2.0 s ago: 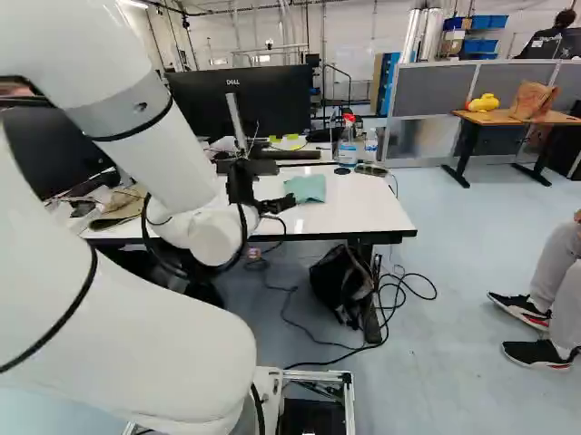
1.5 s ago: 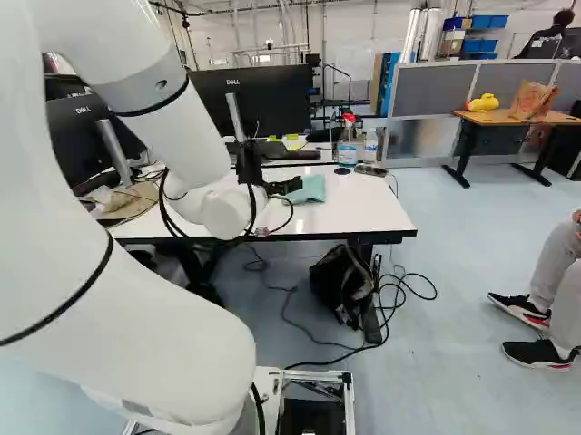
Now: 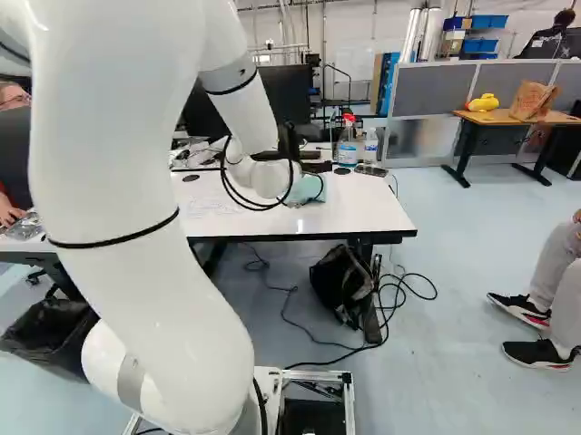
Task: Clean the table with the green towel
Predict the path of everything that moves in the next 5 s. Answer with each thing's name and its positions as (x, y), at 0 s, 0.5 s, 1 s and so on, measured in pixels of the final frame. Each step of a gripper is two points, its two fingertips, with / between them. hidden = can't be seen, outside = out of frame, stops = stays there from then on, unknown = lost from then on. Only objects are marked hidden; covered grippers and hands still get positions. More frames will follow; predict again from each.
green towel: (305, 189) (305, 189) (305, 189) (305, 190) (305, 190) (305, 190) (304, 188) (299, 182) (288, 178) (274, 180) (258, 185)
robot's right gripper: (296, 164)/(331, 166) (302, 169)/(334, 172) (300, 175)/(331, 177) (298, 185)/(328, 188) (300, 191)/(325, 194) (309, 193)/(316, 194) (310, 188)/(315, 188) (303, 180)/(309, 181) (290, 174)/(295, 174) (277, 177)/(282, 177) (263, 180)/(269, 180)

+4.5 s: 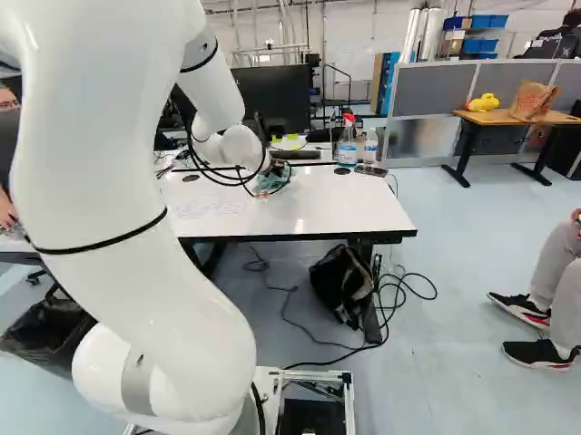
green towel: (274, 180) (258, 185) (244, 189) (235, 190) (233, 195) (233, 201) (232, 206) (232, 209) (233, 212) (235, 208) (240, 202)
robot's right gripper: (277, 177)/(282, 177) (263, 180)/(269, 180) (249, 183)/(255, 182) (238, 184)/(244, 184) (236, 191)/(242, 191) (237, 200)/(243, 199) (238, 208)/(244, 208) (238, 209)/(244, 209) (240, 214)/(246, 213) (242, 209)/(248, 209) (246, 202)/(251, 202)

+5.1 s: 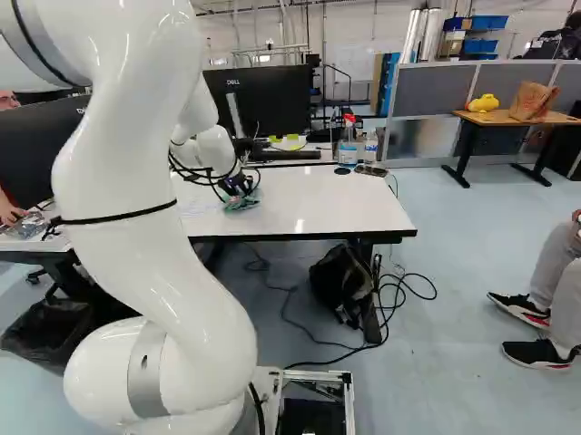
green towel: (241, 200) (241, 194) (237, 190) (230, 189) (220, 190) (209, 191) (197, 195) (187, 200) (181, 206) (179, 212) (184, 216)
robot's right gripper: (246, 201)/(252, 201) (246, 195)/(251, 194) (242, 190)/(247, 189) (232, 189)/(237, 189) (221, 190)/(226, 189) (210, 191)/(215, 189) (199, 194)/(204, 193) (190, 200)/(195, 199) (183, 207)/(189, 205) (182, 213)/(188, 211) (191, 216)/(197, 214)

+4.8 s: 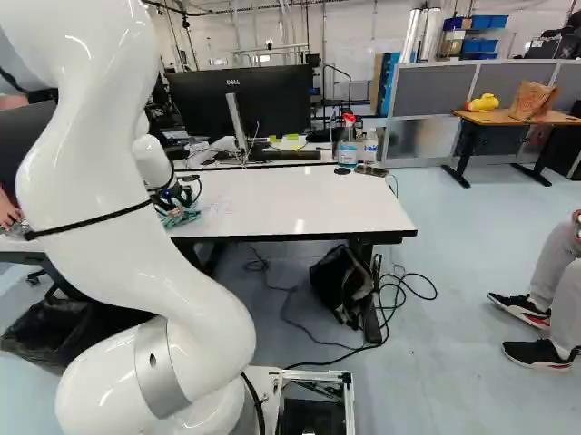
green towel: (181, 215) (190, 217) (203, 215) (219, 212) (233, 208) (241, 202) (242, 196) (236, 194) (226, 194) (216, 195) (205, 198)
robot's right gripper: (187, 215)/(193, 213) (198, 216)/(204, 215) (211, 216)/(217, 214) (226, 212)/(232, 211) (241, 208)/(246, 207) (249, 202)/(254, 201) (248, 195)/(253, 195) (242, 192)/(247, 191) (231, 192)/(236, 191) (219, 195)/(225, 194) (208, 199)/(213, 198)

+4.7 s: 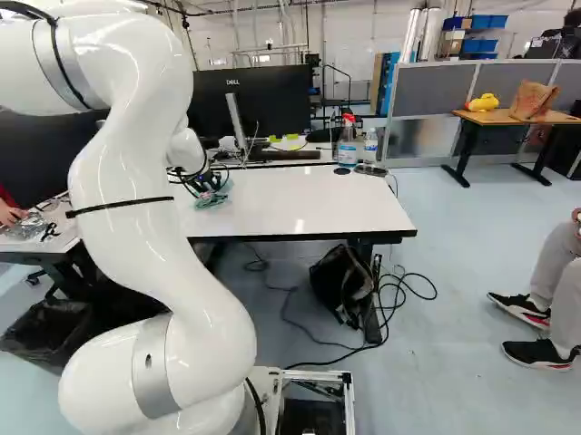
green towel: (212, 195) (201, 201) (188, 207) (182, 213) (180, 219) (190, 221) (203, 221) (218, 217) (233, 211) (237, 207) (240, 202)
robot's right gripper: (215, 196)/(220, 195) (203, 202)/(208, 200) (192, 208)/(197, 206) (183, 215)/(189, 213) (187, 220)/(193, 218) (199, 220)/(206, 218) (212, 220)/(219, 218) (228, 216)/(233, 215) (241, 211)/(246, 210) (240, 206)/(245, 205) (243, 198)/(249, 198)

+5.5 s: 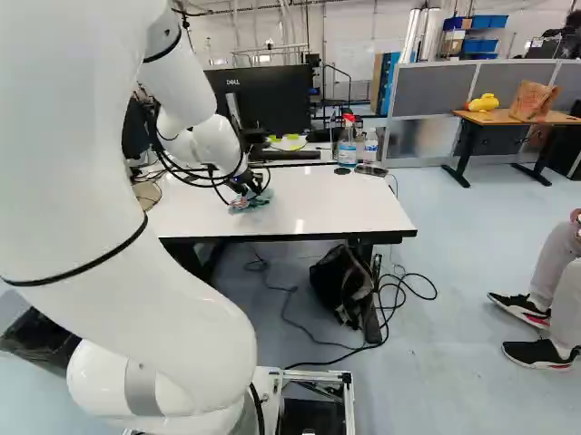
green towel: (251, 201) (254, 201) (254, 197) (246, 186) (238, 182) (231, 181) (231, 188) (233, 195) (233, 200) (229, 200) (223, 200)
robot's right gripper: (256, 199)/(262, 198) (260, 199)/(266, 198) (260, 194)/(265, 194) (251, 181)/(257, 181) (240, 180)/(246, 179) (233, 178)/(239, 178) (235, 186)/(241, 186) (237, 194)/(242, 194) (238, 198)/(243, 198) (231, 201)/(237, 201) (220, 200)/(226, 199)

